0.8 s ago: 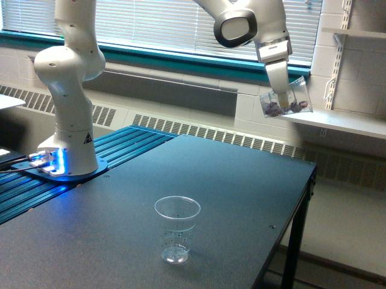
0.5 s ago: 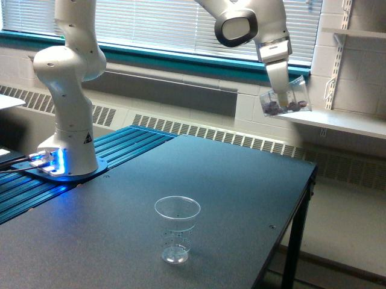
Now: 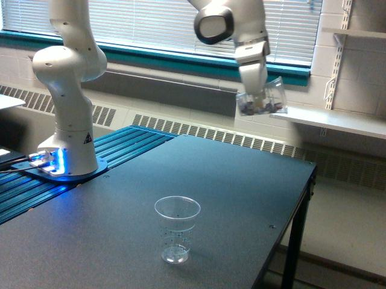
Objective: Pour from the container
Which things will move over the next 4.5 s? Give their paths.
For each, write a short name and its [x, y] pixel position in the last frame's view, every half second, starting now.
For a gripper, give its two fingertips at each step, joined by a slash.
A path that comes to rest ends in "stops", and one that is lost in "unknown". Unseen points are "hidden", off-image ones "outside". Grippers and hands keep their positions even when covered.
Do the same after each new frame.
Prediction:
clear plastic container: [262, 99] [232, 117] [213, 124] [193, 131] [174, 138] [179, 138] [177, 148] [179, 149] [181, 150] [183, 151]
pile of wrapped candies: [259, 108] [229, 127] [209, 133] [190, 139] [171, 145] [176, 144] [175, 150] [177, 187] [179, 224] [180, 252]
red and white striped candy: [278, 106] [246, 128] [235, 173] [224, 219] [213, 264] stops
gripper: [260, 103]/[261, 102] [228, 121]/[230, 120] [203, 130]/[205, 129] [180, 136]/[183, 136] [169, 139]/[172, 139] [173, 138]/[176, 137] [171, 144]/[174, 143] [177, 146]/[180, 145] stops

